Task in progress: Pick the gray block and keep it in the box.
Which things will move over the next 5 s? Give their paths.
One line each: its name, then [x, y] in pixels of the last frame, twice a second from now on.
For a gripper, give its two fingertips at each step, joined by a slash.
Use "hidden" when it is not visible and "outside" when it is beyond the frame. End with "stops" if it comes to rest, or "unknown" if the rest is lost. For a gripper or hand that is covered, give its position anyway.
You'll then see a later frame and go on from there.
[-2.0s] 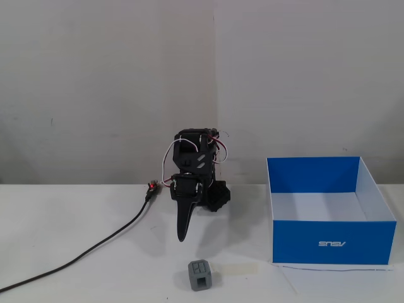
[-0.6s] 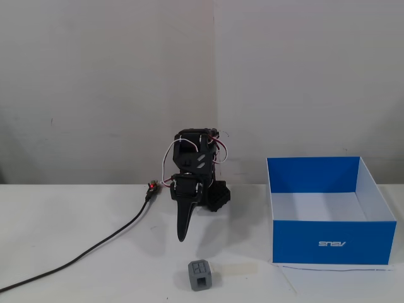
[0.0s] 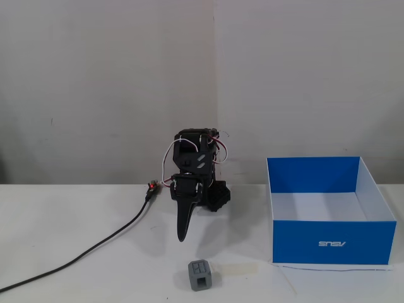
gray block: [200, 275] [200, 275] [200, 275] [200, 275] [200, 275] [200, 275] [200, 275] [200, 275] [200, 275] [204, 269] [233, 244]
gripper: [185, 242]/[185, 242] [187, 242]/[187, 242] [190, 240]/[190, 240] [198, 238]/[198, 238] [200, 238]/[200, 240] [201, 243]/[202, 250] [201, 255]/[202, 266] [204, 266]/[207, 278] [204, 275]/[206, 286] [204, 277]/[205, 284] [226, 246]/[231, 250]

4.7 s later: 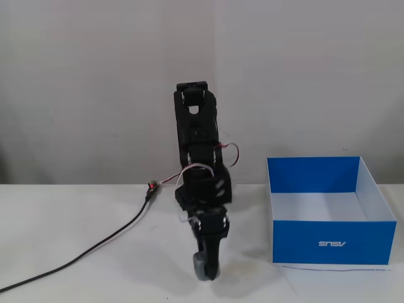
gray block: [206, 266] [251, 230] [296, 195] [320, 189] [328, 204] [337, 219] [339, 222] stops
gripper: [208, 271]/[210, 278] [251, 225]/[258, 227] [300, 192]/[312, 191] [315, 182]/[326, 179] [316, 179]/[326, 177] [285, 187]/[286, 187] [216, 208]/[216, 208] [173, 224]/[173, 224] [172, 235]/[172, 235] [179, 241]/[179, 241] [181, 243]/[181, 243]

